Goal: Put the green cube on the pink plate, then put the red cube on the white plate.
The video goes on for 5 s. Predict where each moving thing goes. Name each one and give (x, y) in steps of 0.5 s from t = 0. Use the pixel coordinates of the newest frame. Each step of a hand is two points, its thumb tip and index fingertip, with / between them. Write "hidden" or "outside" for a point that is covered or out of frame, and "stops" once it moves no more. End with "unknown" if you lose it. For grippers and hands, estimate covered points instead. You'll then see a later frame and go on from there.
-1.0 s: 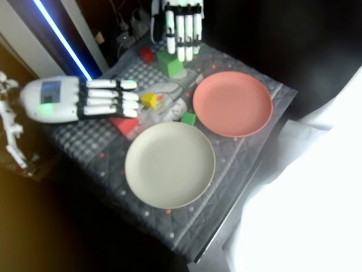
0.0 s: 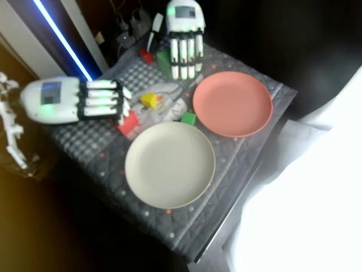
large green cube: (170, 63) (175, 62) (193, 58) (215, 65) (222, 78) (229, 92) (234, 100) stops
large red cube: (124, 121) (124, 121) (124, 121) (125, 121) (125, 121) (125, 121) (125, 121) (124, 122) (124, 118) (124, 108) (146, 130)
left robot hand: (110, 101)/(131, 96) (110, 102)/(132, 97) (111, 103)/(131, 99) (112, 105)/(132, 100) (113, 107)/(133, 102) (114, 108)/(134, 104) (114, 110)/(135, 106) (115, 113)/(135, 110) (115, 110)/(135, 107) (115, 100)/(137, 96) (136, 121)/(161, 116)
right robot hand: (148, 52)/(175, 78) (165, 52)/(182, 75) (182, 51)/(205, 70) (200, 57)/(233, 72) (199, 66)/(244, 77) (199, 76)/(256, 81) (193, 73)/(253, 72) (178, 50)/(229, 42) (170, 37)/(216, 24) (174, 36)/(219, 24) (173, 29)/(214, 9)

